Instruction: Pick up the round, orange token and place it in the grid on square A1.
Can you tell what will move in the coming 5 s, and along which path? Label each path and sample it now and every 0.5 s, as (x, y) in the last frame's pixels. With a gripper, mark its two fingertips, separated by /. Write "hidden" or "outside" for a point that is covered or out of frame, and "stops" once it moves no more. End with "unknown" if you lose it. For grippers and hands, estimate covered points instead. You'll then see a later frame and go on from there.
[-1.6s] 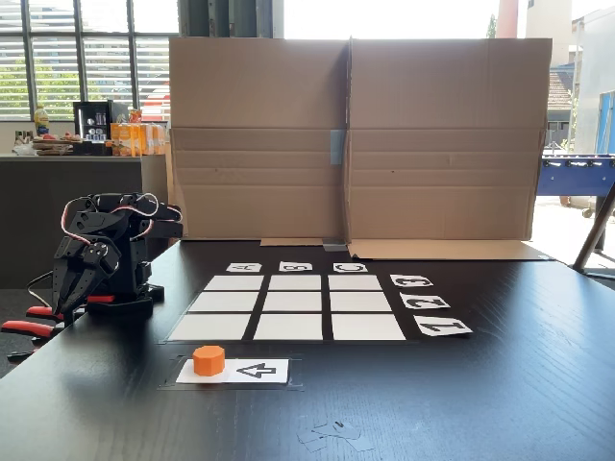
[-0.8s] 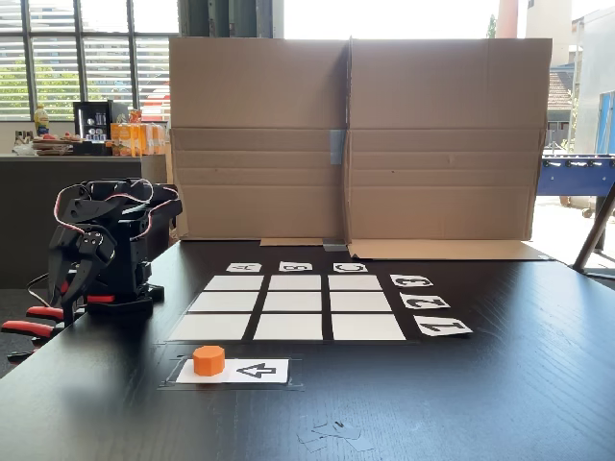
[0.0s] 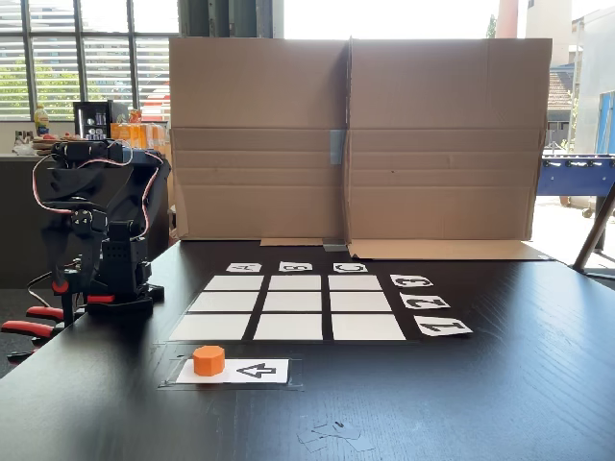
black robot gripper: (60, 289)/(84, 293) (78, 289)/(109, 291) (103, 289)/(140, 289) (145, 300)/(188, 294) (158, 329)/(208, 322) (170, 340)/(221, 334) (181, 352)/(234, 345) (191, 362)/(244, 355) (192, 366)/(244, 360) (192, 366)/(237, 363) (192, 369)/(233, 366)

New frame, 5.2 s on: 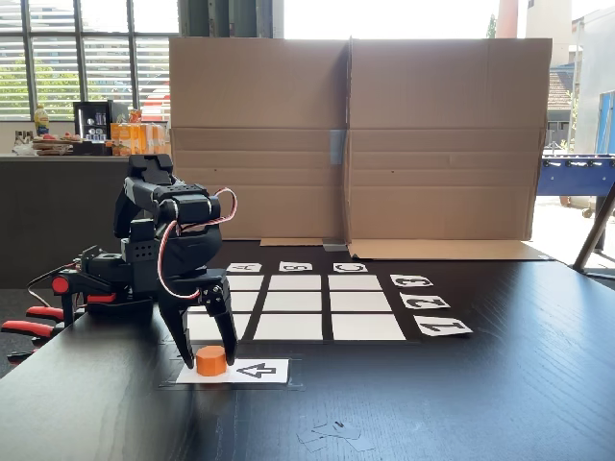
orange token: (211, 360) (209, 360) (209, 360) (196, 309) (183, 257) (177, 234) (177, 257) (178, 284) (185, 304) (196, 311) (202, 316)
black robot gripper: (190, 369)/(231, 365) (191, 371)/(228, 368) (191, 371)/(226, 368) (179, 317)/(214, 313) (167, 264)/(201, 258) (161, 240)/(194, 233) (161, 264)/(194, 258) (162, 292)/(194, 287) (172, 313)/(202, 307) (183, 320)/(212, 313) (190, 326)/(218, 319)

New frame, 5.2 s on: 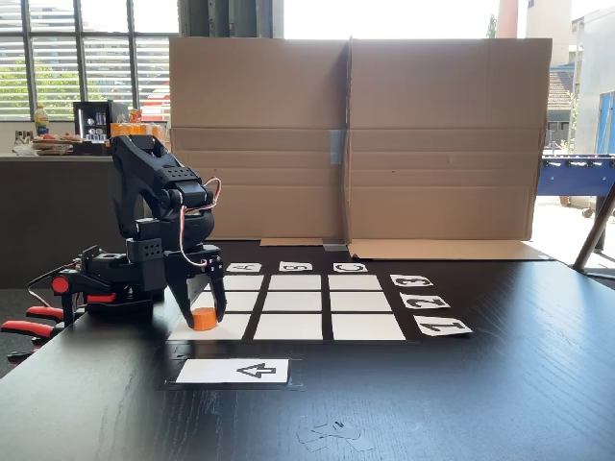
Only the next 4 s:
black robot gripper: (191, 328)/(219, 322) (194, 328)/(221, 321) (195, 328)/(232, 317) (189, 331)/(235, 317) (150, 306)/(203, 292) (89, 264)/(143, 253) (26, 223)/(68, 219) (45, 267)/(72, 270) (53, 294)/(61, 295)

